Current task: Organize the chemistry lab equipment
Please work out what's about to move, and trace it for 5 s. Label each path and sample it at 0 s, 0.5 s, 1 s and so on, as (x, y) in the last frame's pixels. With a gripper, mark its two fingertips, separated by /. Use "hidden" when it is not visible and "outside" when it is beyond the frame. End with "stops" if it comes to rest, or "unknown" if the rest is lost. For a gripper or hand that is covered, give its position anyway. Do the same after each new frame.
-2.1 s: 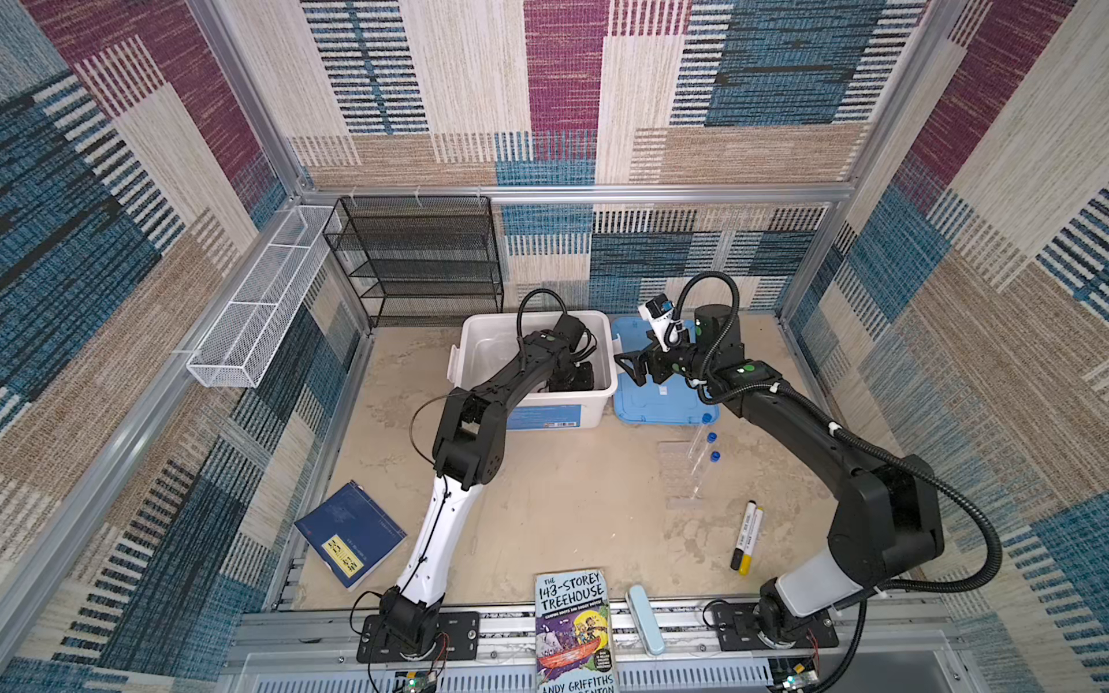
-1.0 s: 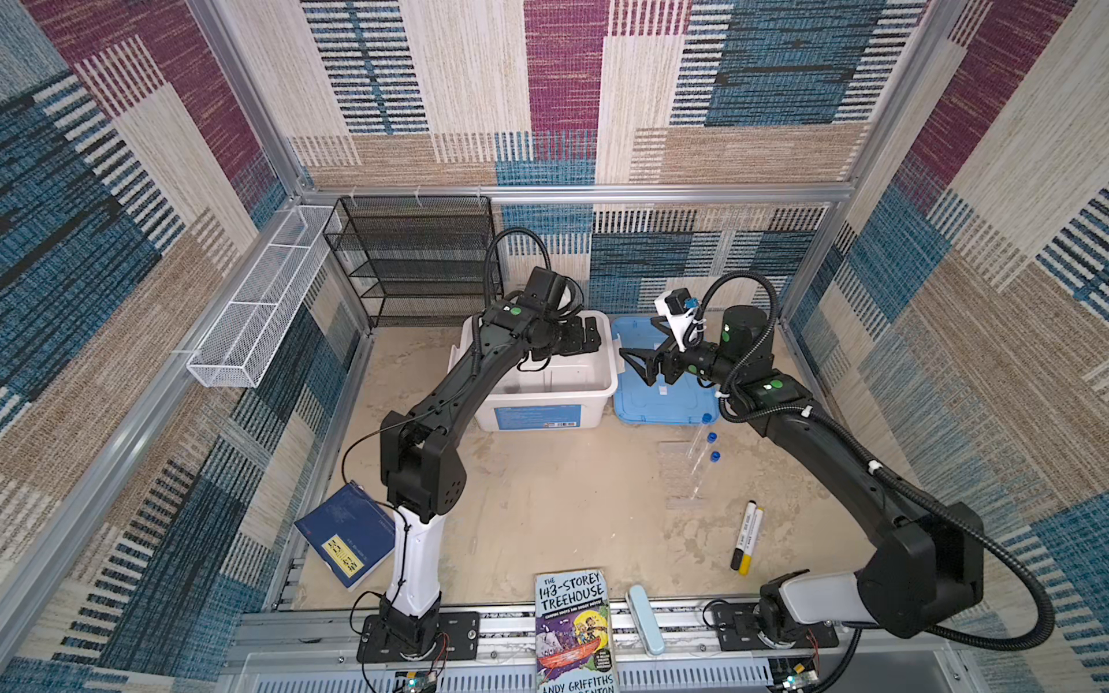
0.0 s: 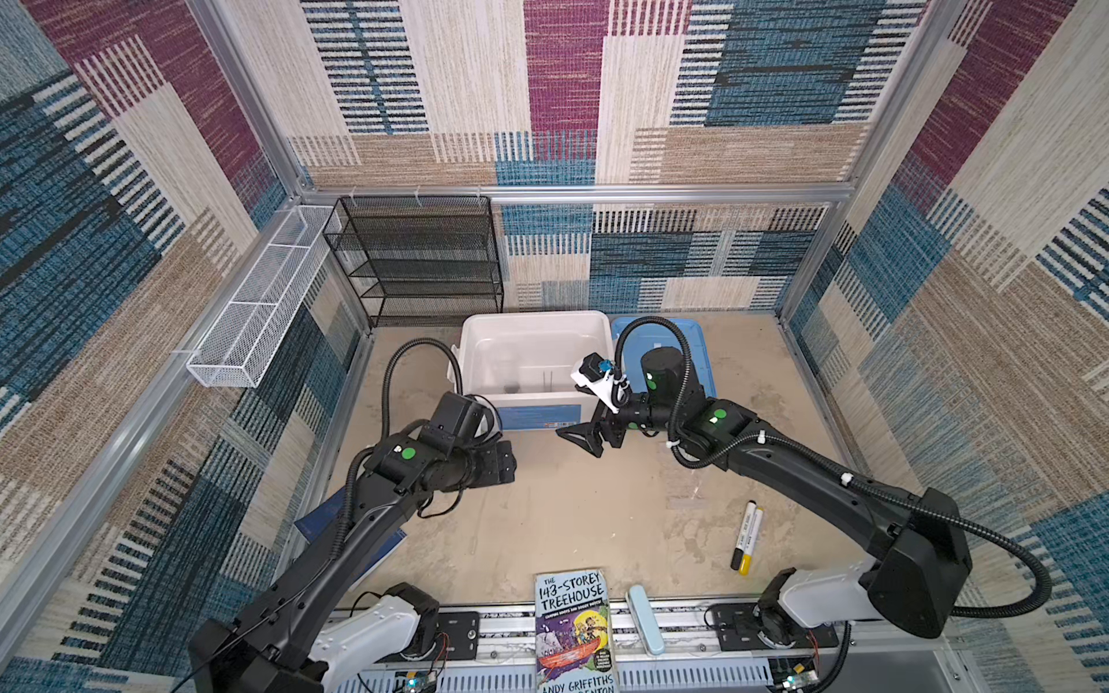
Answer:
robot's left gripper: (473, 471)/(515, 464) (455, 542)/(482, 532) (467, 546)/(480, 541) (469, 546)/(476, 543) (479, 533)/(481, 533) (475, 460)/(477, 459) (507, 385)/(508, 385) (559, 349)/(560, 349) (586, 354)/(587, 354) (589, 377)/(591, 377) (593, 387)/(596, 386)
robot's right gripper: (558, 431)/(577, 388) (550, 449)/(567, 406) (549, 452)/(565, 410) (546, 457)/(562, 415) (546, 458)/(562, 416) (546, 445)/(561, 401) (579, 379)/(602, 344) (598, 354)/(625, 326) (608, 348)/(638, 323) stops

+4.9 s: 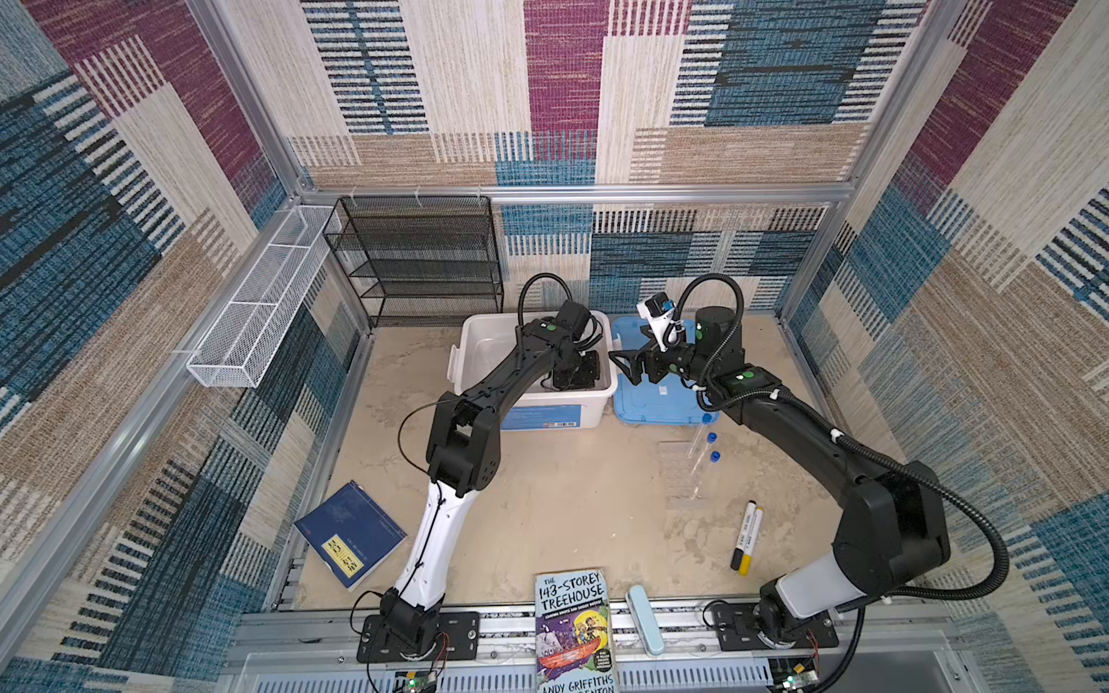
robot's left gripper: (593, 384)/(595, 384) (592, 393)/(594, 392) (589, 401)/(595, 400) (587, 402)/(596, 400) (577, 391)/(601, 387) (554, 363)/(596, 360) (560, 370)/(600, 367) (576, 394)/(613, 387) (589, 400)/(627, 395) stops
robot's right gripper: (610, 354)/(641, 330) (611, 354)/(642, 330) (612, 355)/(644, 330) (613, 355)/(644, 330) (617, 355)/(650, 330) (628, 342)/(664, 321) (676, 321)/(715, 321) (699, 342)/(733, 347) (703, 360)/(719, 362) (702, 363)/(712, 364) (705, 365)/(709, 365)

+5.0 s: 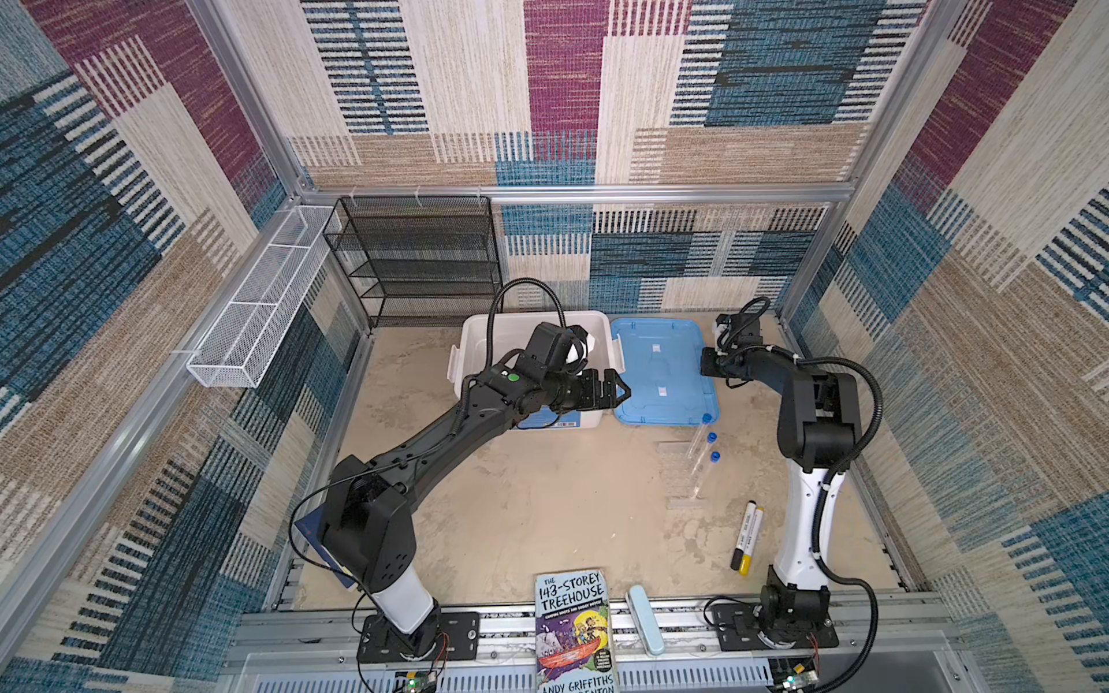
blue plastic lid: (664, 371) (666, 372) (682, 350) (696, 322) (677, 318) (659, 314) (616, 311) (534, 303) (530, 324) (542, 353) (544, 361)
robot's left gripper: (591, 398)/(630, 393) (592, 395)/(630, 391) (596, 381)/(635, 381) (583, 354)/(621, 357) (597, 327)/(629, 336) (606, 325)/(619, 329) (586, 326)/(589, 326) (510, 307)/(514, 309) (495, 334)/(498, 337) (531, 356)/(533, 360) (538, 376)/(544, 388)
robot's right gripper: (705, 365)/(709, 365) (714, 366)/(716, 366) (735, 338)/(737, 338) (767, 303)/(770, 303) (765, 293)/(767, 294) (723, 301)/(725, 301) (688, 304)/(704, 306) (651, 274)/(675, 275) (604, 272)/(625, 271) (603, 292)/(622, 296) (602, 328)/(619, 334)

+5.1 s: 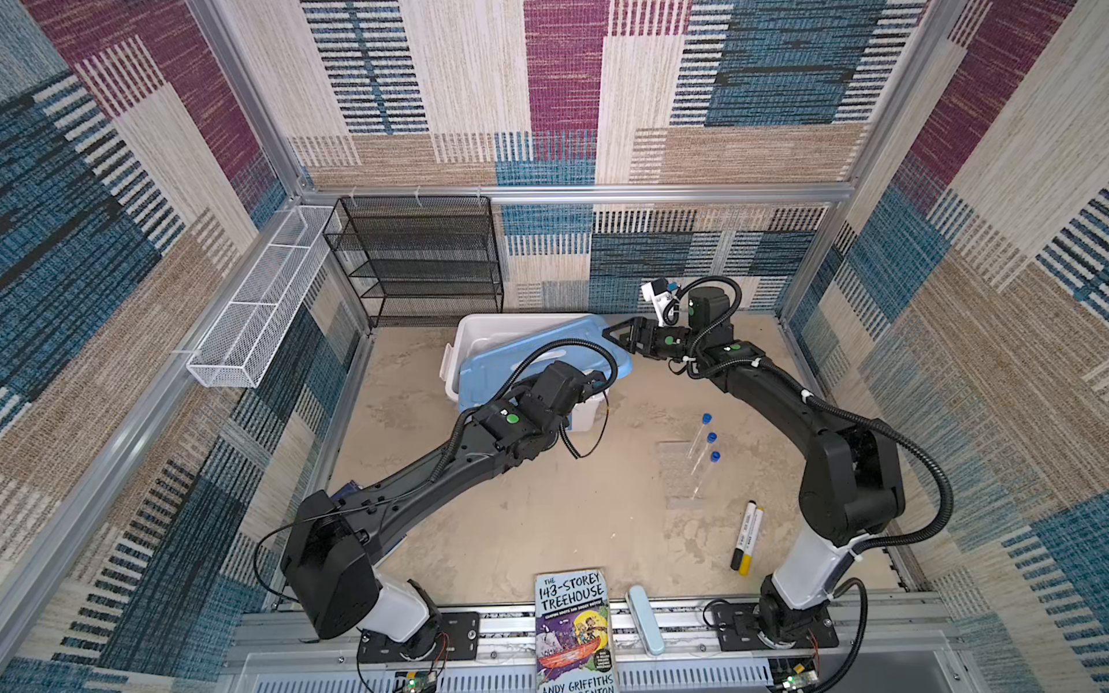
blue plastic lid: (544, 362) (540, 364) (537, 365) (536, 360) (536, 355) (533, 348) stops
robot's left gripper: (538, 380)/(544, 393) (535, 390)/(545, 407) (529, 391)/(544, 413) (527, 390)/(543, 412) (522, 388)/(538, 409) (517, 385)/(533, 406) (507, 378)/(524, 398) (504, 377)/(522, 397) (467, 353)/(502, 364) (433, 355)/(469, 354) (427, 360)/(462, 354)
robot's right gripper: (603, 333)/(619, 338) (604, 351)/(617, 356) (606, 365)/(617, 369) (607, 374)/(614, 378) (609, 370)/(614, 372) (609, 364)/(612, 365) (606, 363)/(607, 365) (600, 361)/(603, 364) stops

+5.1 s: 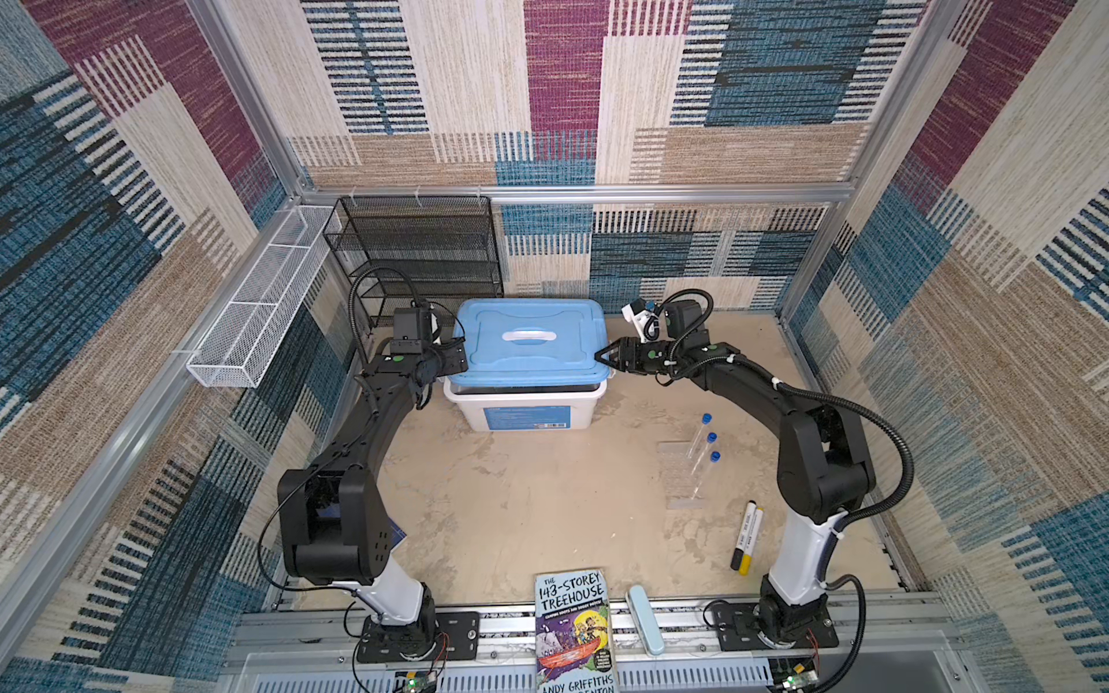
robot's left gripper: (428, 359)/(462, 352) (439, 368)/(464, 360) (443, 375)/(462, 368) (442, 380)/(458, 372) (446, 388)/(457, 382) (455, 381)/(467, 375) (435, 387)/(466, 368) (453, 368)/(480, 348) (459, 356)/(480, 344) stops
robot's right gripper: (596, 357)/(609, 360) (593, 361)/(607, 363) (594, 366)/(610, 367) (591, 370)/(607, 371) (593, 375)/(610, 376) (596, 368)/(613, 369) (607, 363)/(625, 363) (607, 363)/(625, 363) (607, 364)/(624, 365) (607, 364)/(624, 365) (614, 362)/(640, 362)

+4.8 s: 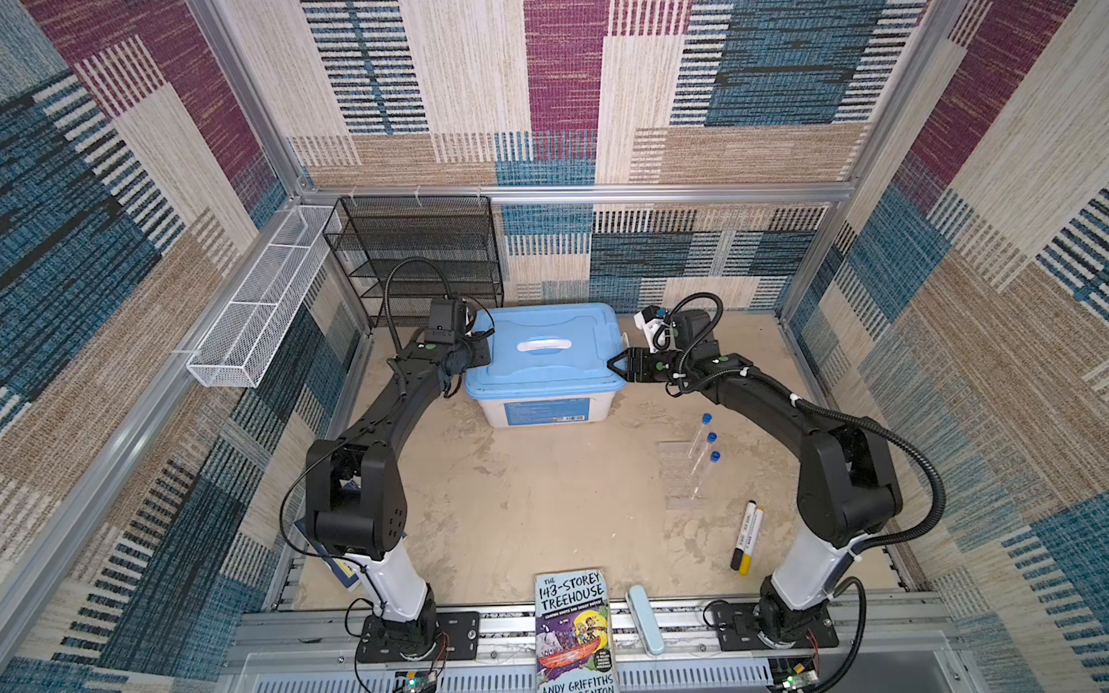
robot's left gripper: (465, 353)/(486, 349) (465, 354)/(485, 350) (467, 354)/(487, 350) (470, 354)/(490, 350) (474, 354)/(494, 351) (475, 354)/(494, 350) (483, 355)/(502, 351) (482, 356)/(502, 352) (459, 356)/(493, 345) (416, 400)/(457, 382) (401, 425)/(443, 414)
robot's right gripper: (610, 365)/(629, 365) (624, 348)/(654, 351) (609, 349)/(628, 353) (605, 354)/(621, 360) (599, 348)/(621, 350) (597, 346)/(624, 347) (607, 343)/(639, 346) (613, 341)/(639, 343) (631, 330)/(662, 335) (713, 338)/(754, 349) (740, 399)/(782, 412)

